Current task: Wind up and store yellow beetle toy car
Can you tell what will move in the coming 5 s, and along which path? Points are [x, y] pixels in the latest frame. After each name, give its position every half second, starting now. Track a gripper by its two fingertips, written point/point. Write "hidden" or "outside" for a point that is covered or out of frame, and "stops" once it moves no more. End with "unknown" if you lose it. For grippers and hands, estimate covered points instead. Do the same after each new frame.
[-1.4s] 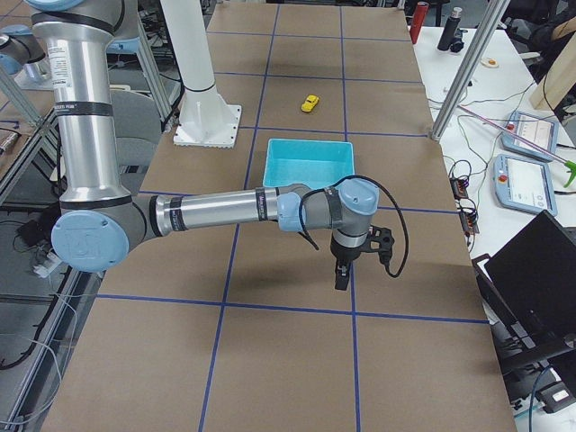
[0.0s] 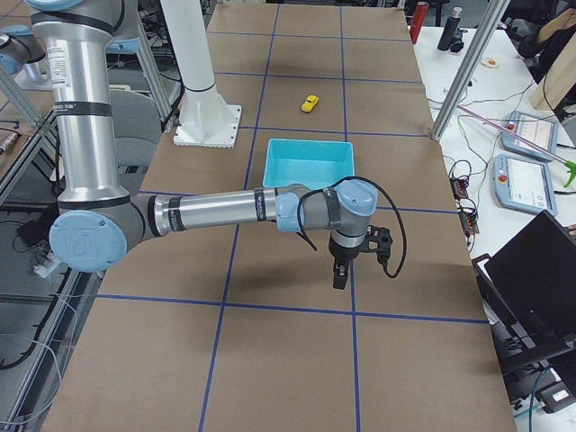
robot's left gripper: outside [340, 2]/[335, 10] [349, 19]/[340, 27] [347, 37]/[335, 44] [326, 61]/[309, 66] [316, 73]/[297, 75] [320, 85]/[301, 83] [311, 99]/[294, 95] [317, 103]/[300, 99] [319, 107]/[303, 104] [318, 108]/[304, 105]
robot's right gripper: [339, 258]/[337, 286] [338, 259]/[336, 288] [338, 260]/[335, 288] [339, 259]/[337, 288] [339, 260]/[337, 288] [338, 262]/[335, 291] [336, 264]/[333, 293] [335, 264]/[332, 293] stops

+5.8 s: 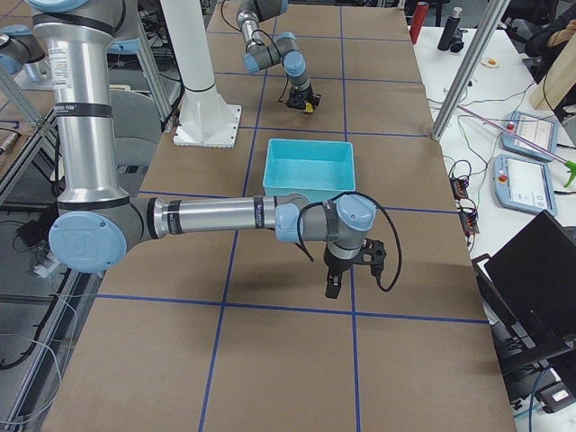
yellow beetle toy car: [310, 104] [321, 88] [328, 77] [328, 76] [328, 74] [327, 75] [326, 76] [326, 77] [325, 77] [324, 73] [324, 72]
robot's left gripper: [316, 108]/[306, 106] [331, 91]/[321, 91] [335, 79]/[325, 79] [335, 76]/[325, 76] [333, 77]/[323, 77] [332, 80]/[323, 80] [332, 81]/[323, 81] [332, 82]/[323, 82] [331, 81]/[322, 81] [330, 78]/[321, 78] [329, 76]/[320, 76]

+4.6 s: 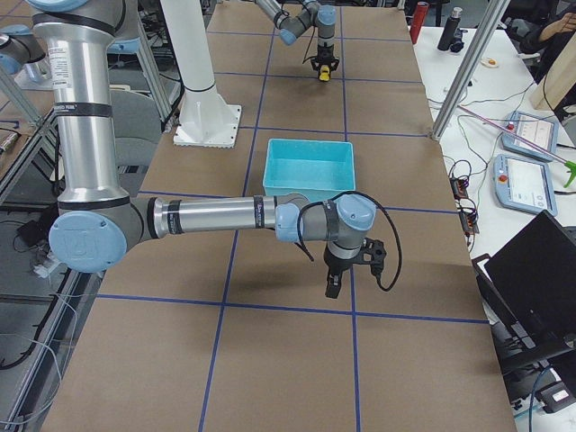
yellow beetle toy car: [324, 73] [324, 71] [323, 70] [322, 67] [322, 66] [321, 64] [320, 62] [319, 61] [318, 62] [317, 68] [313, 84]
robot's left gripper: [330, 78]/[321, 78] [329, 75]/[320, 75] [329, 74]/[320, 74] [328, 73]/[319, 72] [327, 71]/[318, 71] [327, 69]/[318, 69] [326, 68]/[317, 68] [324, 66]/[316, 66] [324, 66]/[316, 66] [327, 65]/[313, 64] [329, 63]/[313, 63]

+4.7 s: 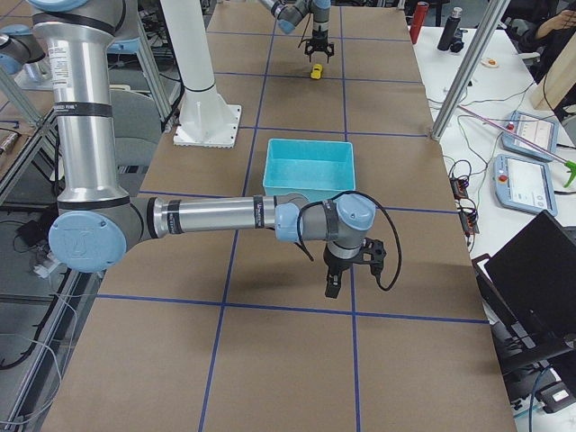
yellow beetle toy car: [317, 71] [310, 94] [303, 118] [296, 141] stops
robot's left gripper: [328, 64]/[312, 63] [332, 60]/[316, 59] [342, 41]/[327, 46] [343, 22]/[335, 29] outside/[338, 6] outside outside outside outside stops
robot's right gripper: [331, 266]/[329, 294] [331, 266]/[329, 294] [337, 255]/[335, 284] [353, 223]/[353, 249] [348, 165]/[355, 184] [322, 114]/[337, 128] [295, 109]/[316, 116] [290, 123]/[311, 126] [284, 135]/[304, 137] [286, 139]/[306, 140] [288, 140]/[308, 142]

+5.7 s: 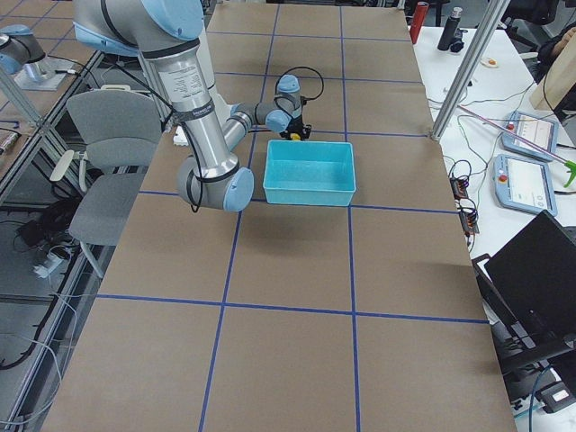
yellow beetle toy car: [295, 141] [297, 128] [316, 111] [316, 132] [313, 157] [310, 169] [307, 174] [304, 178] stops
robot's right gripper: [291, 142]/[304, 143] [292, 128]/[303, 129] [311, 107]/[323, 108] [309, 130]/[322, 131] [307, 157]/[320, 157] [303, 170]/[315, 171] [299, 175]/[311, 176] [296, 173]/[312, 174] [296, 161]/[319, 163] [333, 146]/[353, 158] [354, 202]/[364, 225]

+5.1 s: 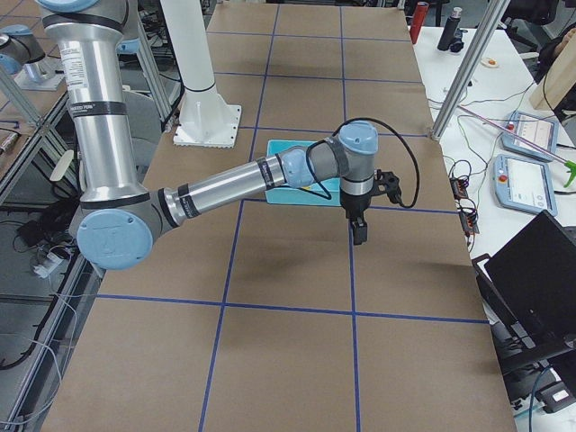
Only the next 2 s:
robot's right gripper: [349, 221]/[356, 246] [333, 258]/[333, 287] [331, 255]/[330, 285] stops

